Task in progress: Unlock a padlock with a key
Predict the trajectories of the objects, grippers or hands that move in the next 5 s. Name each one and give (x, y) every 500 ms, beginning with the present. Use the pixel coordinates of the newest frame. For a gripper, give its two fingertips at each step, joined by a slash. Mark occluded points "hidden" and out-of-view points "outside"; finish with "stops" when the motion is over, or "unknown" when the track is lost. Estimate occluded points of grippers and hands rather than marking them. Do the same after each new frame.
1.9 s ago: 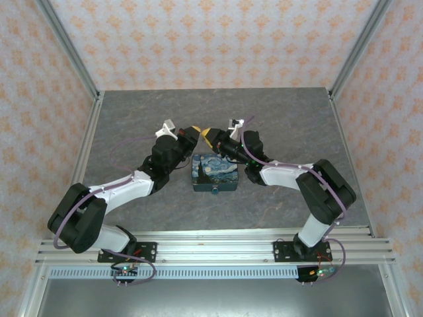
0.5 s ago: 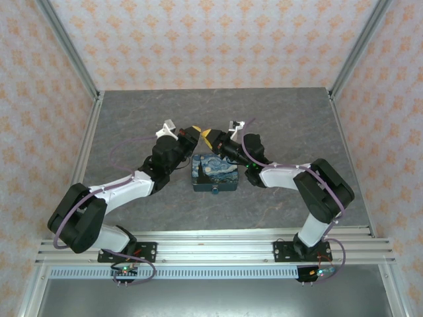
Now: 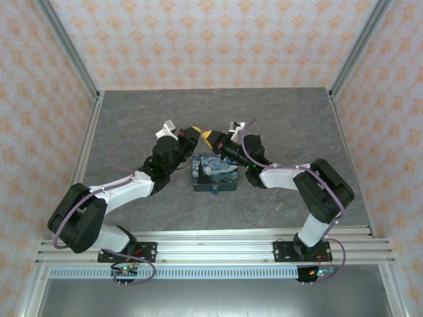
blue Starry Night tin box: (215, 172) (215, 172) (215, 172) (215, 172) (216, 171) (216, 167) (215, 165) stops
robot's left gripper: (203, 130)/(203, 130) (197, 138)/(201, 130) (181, 165)/(195, 157) (203, 198)/(214, 199) (209, 193)/(219, 195) (214, 188)/(222, 190) (218, 185)/(226, 187) (220, 183)/(227, 183) stops
robot's right gripper: (201, 137)/(201, 137) (202, 138)/(202, 138) (217, 140)/(217, 140) (218, 145)/(218, 145) stops

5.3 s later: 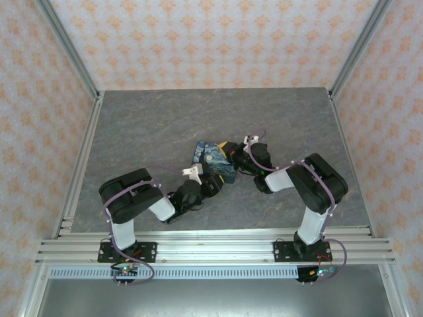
blue Starry Night tin box: (215, 162) (215, 162) (217, 161) (220, 151) stops
robot's left gripper: (221, 182)/(226, 180) (221, 182)/(227, 180) (222, 183)/(227, 181) (218, 168)/(223, 165) (212, 167)/(220, 163) (200, 156)/(211, 154) (206, 159)/(217, 159) (205, 158)/(216, 159) (201, 121)/(215, 121) (212, 123)/(225, 123) (212, 131)/(225, 131)
robot's right gripper: (217, 148)/(217, 148) (217, 147)/(217, 147) (217, 147)/(217, 147) (215, 145)/(215, 145) (214, 144)/(214, 144) (214, 144)/(214, 144) (214, 144)/(214, 144) (215, 144)/(215, 144) (229, 142)/(229, 142) (256, 159)/(256, 159) (251, 154)/(251, 154)

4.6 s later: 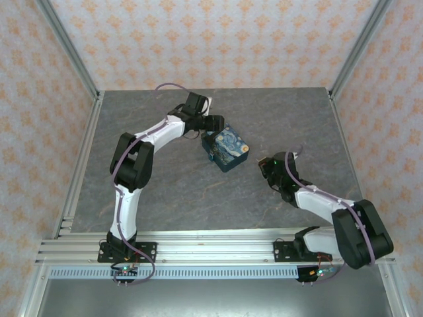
blue Starry Night tin box: (225, 147) (221, 149) (218, 151) (217, 151) (217, 151) (217, 151) (217, 151) (220, 148) (222, 147) (223, 145) (224, 144)
robot's left gripper: (212, 123)/(226, 124) (210, 133)/(223, 133) (199, 148)/(213, 146) (182, 147)/(202, 143) (197, 170)/(213, 172) (209, 172)/(223, 176) (211, 169)/(225, 175) (220, 167)/(233, 174) (223, 164)/(236, 167) stops
robot's right gripper: (257, 162)/(257, 162) (247, 150)/(247, 150) (240, 141)/(240, 141) (245, 134)/(245, 134) (228, 135)/(228, 135) (225, 138)/(225, 138) (225, 140)/(225, 140) stops

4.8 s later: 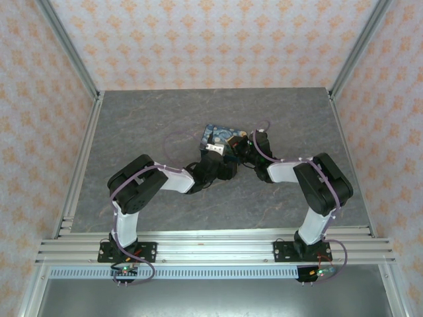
blue Starry Night tin box: (224, 145) (225, 144) (225, 143) (226, 143) (226, 142) (227, 141) (227, 140) stops
robot's left gripper: (222, 163)/(238, 167) (224, 161)/(237, 162) (225, 161)/(238, 161) (220, 161)/(236, 163) (222, 159)/(238, 162) (225, 157)/(237, 157) (225, 159)/(240, 162) (226, 157)/(240, 159) (229, 157)/(239, 157) stops
robot's right gripper: (225, 142)/(225, 142) (225, 141)/(225, 141) (225, 141)/(225, 141) (225, 141)/(225, 141) (224, 140)/(224, 140) (225, 140)/(225, 140) (225, 139)/(225, 139) (225, 139)/(225, 139) (225, 138)/(225, 138) (226, 136)/(226, 136) (233, 127)/(233, 127)

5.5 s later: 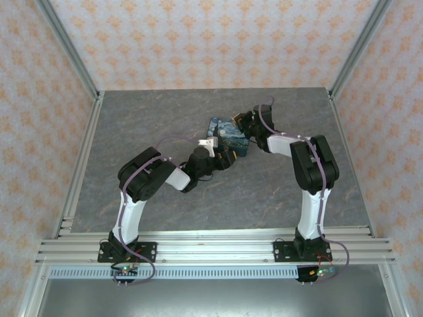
blue Starry Night tin box: (229, 137) (229, 137) (229, 137) (229, 136) (229, 138) (231, 144) stops
robot's left gripper: (232, 157)/(239, 156) (233, 156)/(240, 155) (233, 156)/(238, 154) (235, 155)/(237, 154) (236, 156)/(237, 156) (227, 164)/(228, 163) (228, 164)/(229, 163) (230, 161)/(230, 160) (230, 157)/(231, 156) (234, 157)/(234, 156) (234, 157)/(234, 155)
robot's right gripper: (231, 119)/(231, 119) (231, 119)/(231, 119) (231, 119)/(231, 119) (230, 119)/(230, 119) (230, 120)/(230, 120) (233, 131)/(233, 131) (236, 166)/(236, 166) (239, 172)/(239, 172) (235, 168)/(235, 168) (235, 164)/(235, 164) (235, 163)/(235, 163)

